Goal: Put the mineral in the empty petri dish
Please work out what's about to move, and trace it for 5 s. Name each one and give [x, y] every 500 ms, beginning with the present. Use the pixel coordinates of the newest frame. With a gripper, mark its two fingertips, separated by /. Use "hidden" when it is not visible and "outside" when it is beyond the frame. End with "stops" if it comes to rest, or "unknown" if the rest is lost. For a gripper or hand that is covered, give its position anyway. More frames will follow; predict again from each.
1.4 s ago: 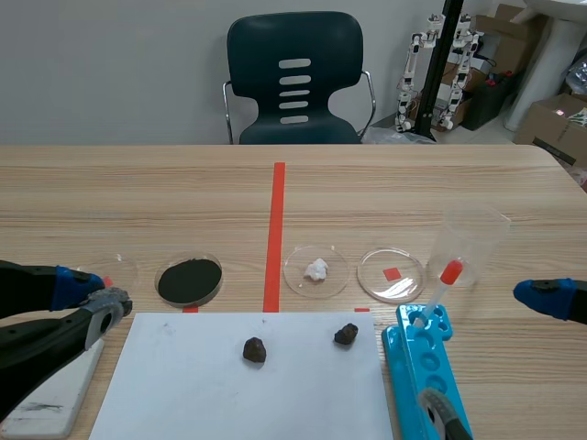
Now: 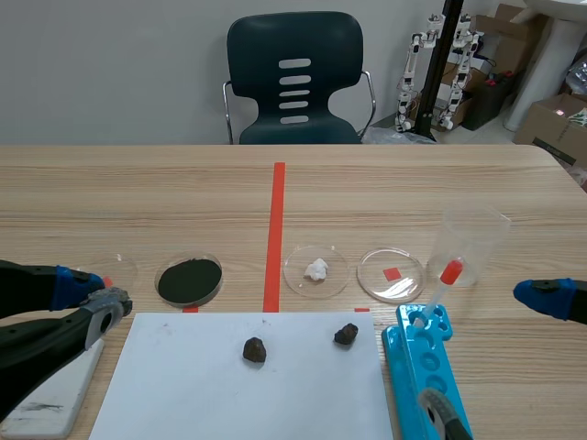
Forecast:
small gray mineral: [109, 297] [131, 277] [132, 246] [119, 240] [108, 254] [101, 267] [98, 274] [99, 276] [101, 272] [102, 267] [103, 266]
robot's left gripper: [100, 292]/[109, 303] [128, 285]/[138, 292] [128, 234]/[137, 236] [110, 239]/[118, 241] [99, 252]/[107, 253] [92, 267]/[100, 268] [88, 274]/[97, 274] [86, 273]/[100, 275] [57, 269]/[112, 276] [63, 252]/[122, 271] [68, 236]/[127, 264]

